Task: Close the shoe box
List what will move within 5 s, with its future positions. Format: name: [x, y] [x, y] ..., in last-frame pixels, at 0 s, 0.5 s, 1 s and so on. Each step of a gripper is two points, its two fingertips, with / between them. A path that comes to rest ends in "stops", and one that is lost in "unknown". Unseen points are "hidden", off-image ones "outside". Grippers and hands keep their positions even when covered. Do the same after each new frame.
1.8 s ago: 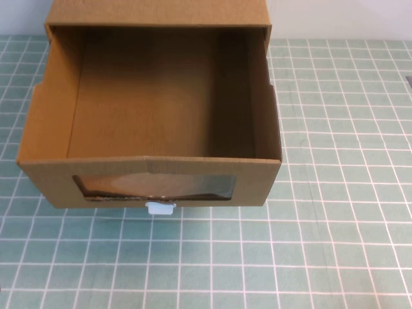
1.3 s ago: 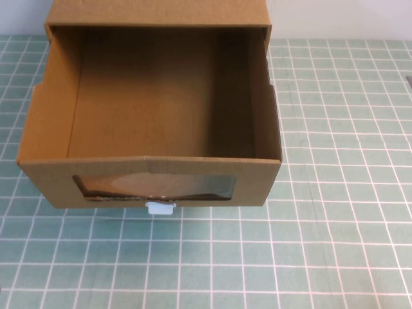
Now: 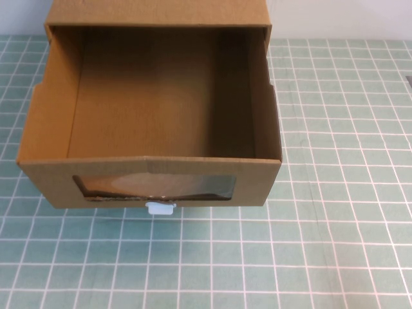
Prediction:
brown cardboard shoe box drawer: [151, 117] [151, 117] [151, 117] [151, 117] [151, 117] [151, 117] [151, 117] [151, 117] [151, 117] [157, 105] [163, 86]
robot's left gripper: outside outside outside outside outside outside [176, 6]/[176, 6] [182, 20]/[182, 20] stops
robot's right gripper: outside outside outside outside outside outside [314, 161]/[314, 161] [228, 220]/[228, 220] [158, 242]/[158, 242] [156, 208]/[156, 208] [172, 136]/[172, 136]

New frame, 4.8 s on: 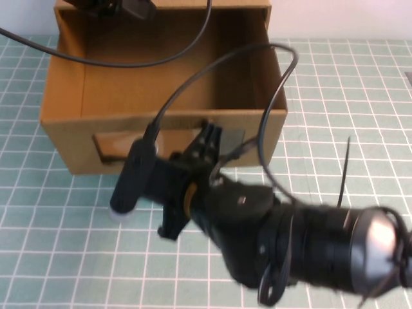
brown cardboard shoe box drawer: [164, 92] [162, 76] [149, 60] [150, 57] [151, 55] [152, 52] [150, 47] [149, 44] stops
robot's left gripper: [182, 23]/[182, 23] [182, 23]/[182, 23] [182, 21]/[182, 21] [181, 9]/[181, 9] [179, 7]/[179, 7] [179, 6]/[179, 6] [179, 6]/[179, 6] outside outside outside outside
robot's right gripper: [171, 165]/[171, 165] [171, 118]/[171, 118] [154, 94]/[154, 94] [139, 98]/[139, 98] [151, 121]/[151, 121] [167, 100]/[167, 100] [174, 91]/[174, 91] [178, 103]/[178, 103] outside outside outside

